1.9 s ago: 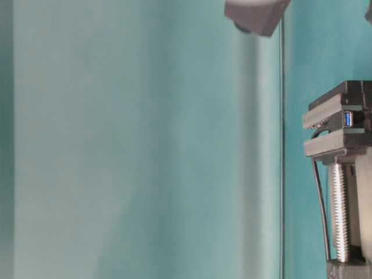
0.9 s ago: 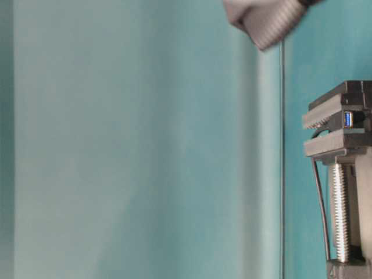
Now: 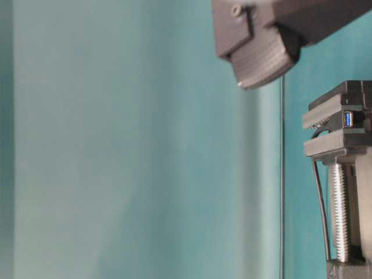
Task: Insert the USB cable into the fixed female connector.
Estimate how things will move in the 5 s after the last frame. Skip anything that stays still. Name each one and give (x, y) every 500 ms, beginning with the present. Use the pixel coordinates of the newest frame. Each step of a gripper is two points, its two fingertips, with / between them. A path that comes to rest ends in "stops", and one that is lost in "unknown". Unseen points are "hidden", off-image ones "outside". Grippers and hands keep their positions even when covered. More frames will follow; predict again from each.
right gripper: outside outside outside outside outside outside (370, 130)/(370, 115) (364, 128)/(364, 113) (359, 126)/(359, 110) stops

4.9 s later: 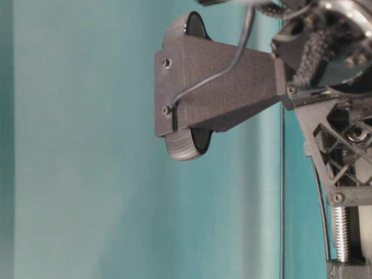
right gripper: (356, 126)/(356, 109) (356, 126)/(356, 109) (355, 126)/(355, 109) (354, 131)/(354, 106) (353, 138)/(353, 99) (347, 140)/(352, 95) (326, 122)/(340, 84) (307, 48)/(318, 34) (286, 13)/(297, 8) outside outside

